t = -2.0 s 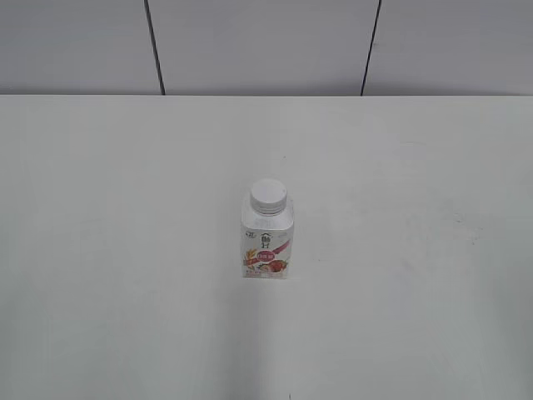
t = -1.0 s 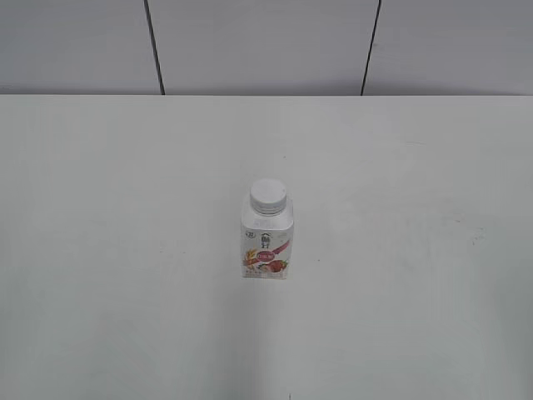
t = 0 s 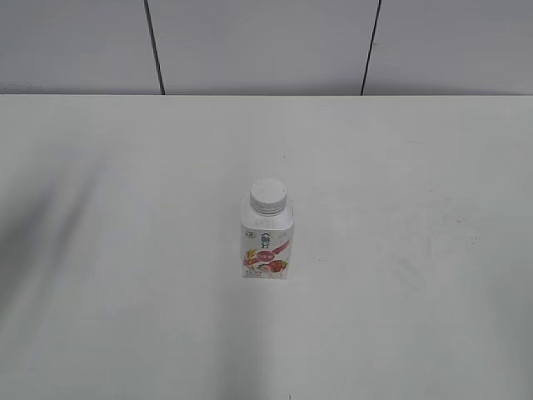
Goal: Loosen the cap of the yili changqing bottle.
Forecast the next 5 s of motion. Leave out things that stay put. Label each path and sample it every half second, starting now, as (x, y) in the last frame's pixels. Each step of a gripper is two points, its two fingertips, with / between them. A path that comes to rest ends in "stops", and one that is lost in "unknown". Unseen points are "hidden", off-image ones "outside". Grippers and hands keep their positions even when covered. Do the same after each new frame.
robot's left gripper: outside (66, 113)/(90, 123) (122, 139)/(137, 158) (175, 174)/(181, 214) (232, 213)/(230, 253) (266, 222)/(263, 260) (277, 233)/(276, 269) (277, 231)/(278, 259) (277, 232)/(278, 256) (278, 232)/(278, 255) (278, 227)/(279, 249)

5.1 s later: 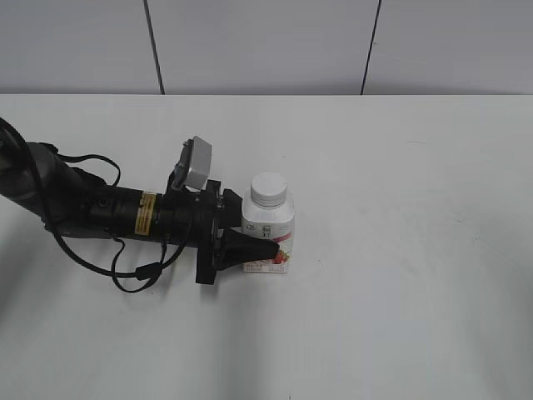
robot's right gripper: outside outside (350, 122)/(406, 143) (265, 127)/(316, 144) (246, 167)/(296, 178) (247, 180)/(296, 190) (247, 189)/(296, 197) (251, 185)/(285, 191) (250, 188)/(283, 189) (255, 195)/(275, 181) (266, 198)/(271, 176)

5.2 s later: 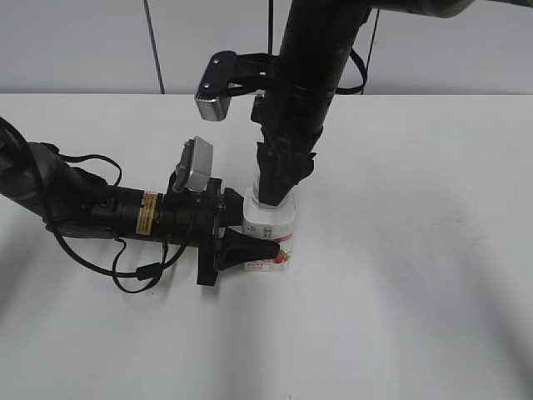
white bottle cap: (272, 189) (273, 186) (277, 173) (306, 146) (381, 148) (450, 190) (474, 215) (480, 218) (477, 223) (475, 229) (475, 230)
robot's left gripper: (279, 226)/(280, 250) (279, 226)/(280, 249) (279, 226)/(280, 249) (279, 226)/(280, 249) (278, 226)/(280, 249) (279, 226)/(280, 249) (279, 225)/(280, 248) (279, 224)/(280, 247) (278, 224)/(280, 247) (278, 222)/(281, 244) (278, 212)/(283, 244)
robot's right gripper: (272, 198)/(272, 175) (274, 196)/(271, 172) (275, 184)/(274, 160) (289, 151)/(298, 128) (372, 138)/(396, 127) (432, 197)/(459, 199) (461, 212)/(488, 216) (463, 215)/(491, 217) (456, 222)/(494, 226) (454, 201)/(493, 206) (452, 197)/(490, 203)

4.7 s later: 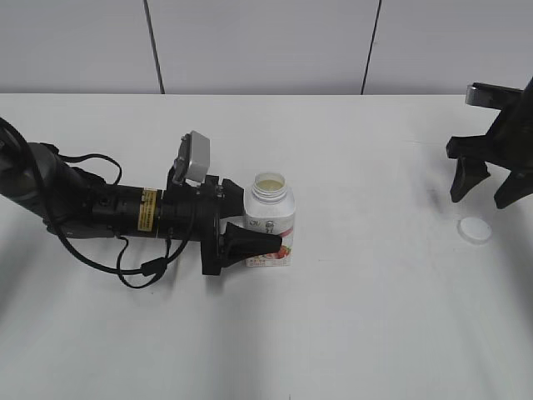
robot's left gripper: (278, 216)/(282, 242) (280, 203)/(283, 236) (283, 125)/(288, 160) (183, 48)/(214, 70) (69, 2)/(116, 15) outside/(51, 53) outside/(47, 111) outside/(5, 92) outside outside outside
robot's right gripper: (454, 199)/(493, 204) (456, 192)/(495, 197) (470, 153)/(511, 159) (475, 113)/(516, 120) (471, 103)/(512, 110) (478, 89)/(519, 97) (502, 53)/outside outside outside outside outside

